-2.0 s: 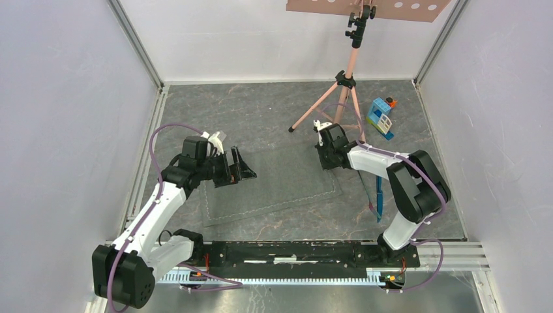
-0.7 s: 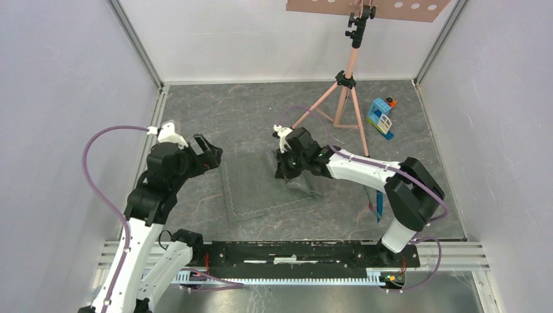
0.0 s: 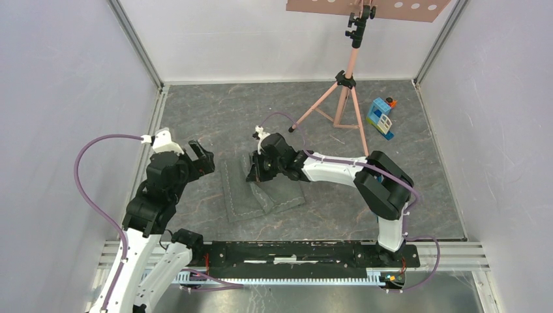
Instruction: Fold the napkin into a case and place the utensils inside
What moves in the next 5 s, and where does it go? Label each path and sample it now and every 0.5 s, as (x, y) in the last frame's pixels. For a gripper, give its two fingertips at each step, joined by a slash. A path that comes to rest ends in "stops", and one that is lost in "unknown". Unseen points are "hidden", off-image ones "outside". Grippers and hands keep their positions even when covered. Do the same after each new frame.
gray cloth napkin: (260, 185) (260, 185) (260, 185) (260, 185) (260, 185) (260, 185) (260, 185) (260, 185) (267, 182) (288, 175) (292, 178)
robot's left gripper: (187, 161)/(211, 153) (187, 161)/(210, 153) (187, 162)/(211, 153) (187, 162)/(211, 154) (187, 162)/(211, 154) (187, 162)/(211, 154) (194, 163)/(217, 156) (218, 174)/(238, 166) (224, 166)/(244, 158) (240, 174)/(258, 166) (262, 199)/(277, 194)
robot's right gripper: (248, 179)/(248, 179) (242, 182)/(242, 182) (240, 182)/(240, 182) (239, 182)/(239, 182) (239, 183)/(239, 183) (232, 183)/(240, 181) (239, 183)/(247, 179) (277, 203)/(280, 200) (301, 186)/(303, 184) (308, 165)/(319, 159) (312, 180)/(323, 175)

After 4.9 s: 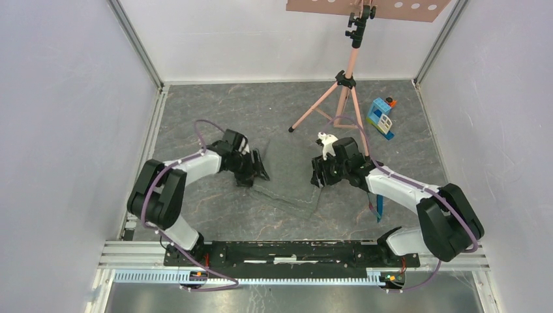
robot's left gripper: (256, 185)/(269, 180) (261, 204)/(270, 200) (267, 210)/(273, 208) (268, 212)/(270, 211) (269, 211)/(269, 211) (268, 210)/(268, 210) stops
robot's right gripper: (311, 182)/(323, 176) (320, 196)/(330, 192) (329, 203)/(338, 201) (327, 206)/(334, 205) (329, 206)/(331, 206) (330, 206)/(331, 206) (330, 207)/(332, 207) (330, 206)/(330, 206) (328, 209)/(328, 209) stops

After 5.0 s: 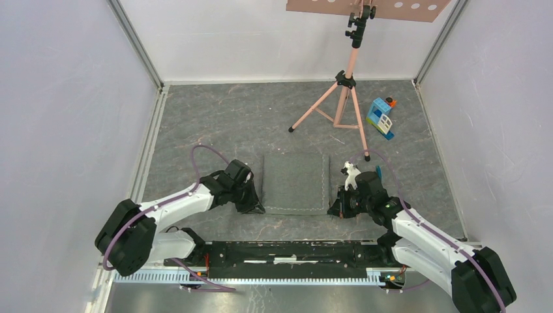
robot's left gripper: (264, 211)/(264, 211) (262, 213)/(262, 213) (260, 209)/(264, 208) (265, 210)/(265, 210) (265, 212)/(265, 212) (265, 212)/(265, 212) (265, 212)/(265, 212) (266, 210)/(267, 210) (276, 175)/(282, 171) (271, 166)/(276, 162) (269, 167)/(274, 163)
robot's right gripper: (328, 212)/(328, 212) (327, 212)/(328, 212) (324, 204)/(330, 203) (320, 210)/(324, 208) (272, 181)/(279, 179) (256, 181)/(264, 178) (254, 162)/(262, 159) (255, 142)/(269, 137) (281, 157)/(294, 154) (288, 159)/(299, 158) (304, 161)/(317, 157)

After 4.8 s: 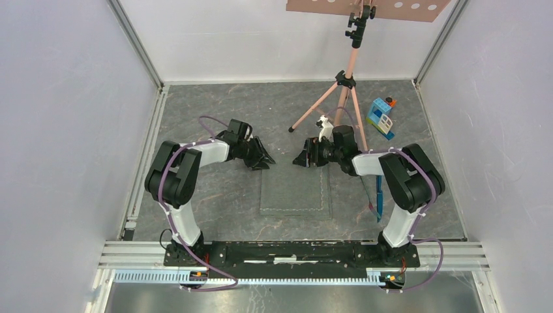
robot's left gripper: (269, 167)/(274, 163) (269, 167)/(274, 163) (303, 195)/(318, 197) (318, 209)/(326, 212) (326, 207)/(334, 210) (326, 209)/(330, 211) stops
robot's right gripper: (295, 161)/(307, 159) (314, 161)/(328, 158) (342, 168)/(361, 166) (364, 173)/(378, 174) (363, 174)/(377, 175) (362, 174)/(375, 175) (361, 175)/(374, 175) stops

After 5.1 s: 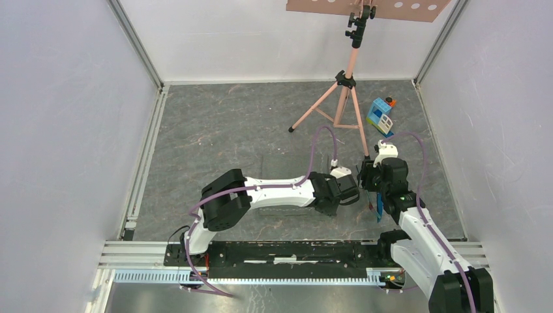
robot's left gripper: (327, 210)/(327, 211) (324, 209)/(329, 212) (323, 210)/(330, 213) (326, 211)/(327, 212) (326, 208)/(326, 208) (322, 211)/(322, 211) (324, 210)/(326, 211) (320, 208)/(320, 208) (281, 177)/(281, 177) (270, 161)/(270, 161) (268, 156)/(268, 156)
robot's right gripper: (358, 176)/(371, 176) (358, 176)/(370, 176) (358, 176)/(370, 176) (358, 176)/(370, 176) (358, 176)/(370, 176) (355, 179)/(367, 178) (354, 179)/(366, 178) (353, 180)/(365, 179) (333, 185)/(349, 181) (302, 178)/(317, 172) (296, 171)/(310, 167)

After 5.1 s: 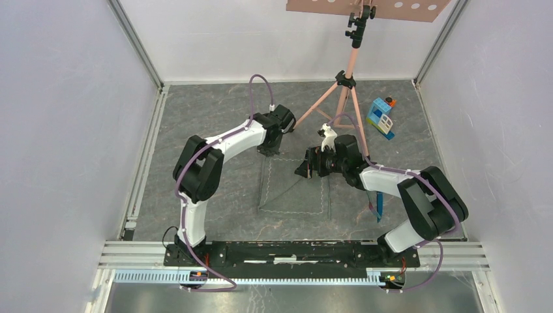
robot's left gripper: (268, 155)/(268, 155) (268, 156)/(268, 156) (266, 156)/(266, 156) (254, 157)/(262, 158) (270, 191)/(271, 191) (265, 203)/(266, 203) (269, 198)/(269, 198) (264, 209)/(264, 209) (271, 197)/(271, 196) (265, 201)/(266, 201) (261, 169)/(269, 167)
robot's right gripper: (296, 171)/(310, 167) (295, 170)/(309, 166) (294, 168)/(308, 164) (290, 167)/(303, 164) (287, 168)/(298, 166) (286, 167)/(296, 165) (286, 167)/(296, 164) (285, 166)/(296, 164) (289, 157)/(300, 154) (299, 157)/(311, 155) (298, 156)/(310, 154)

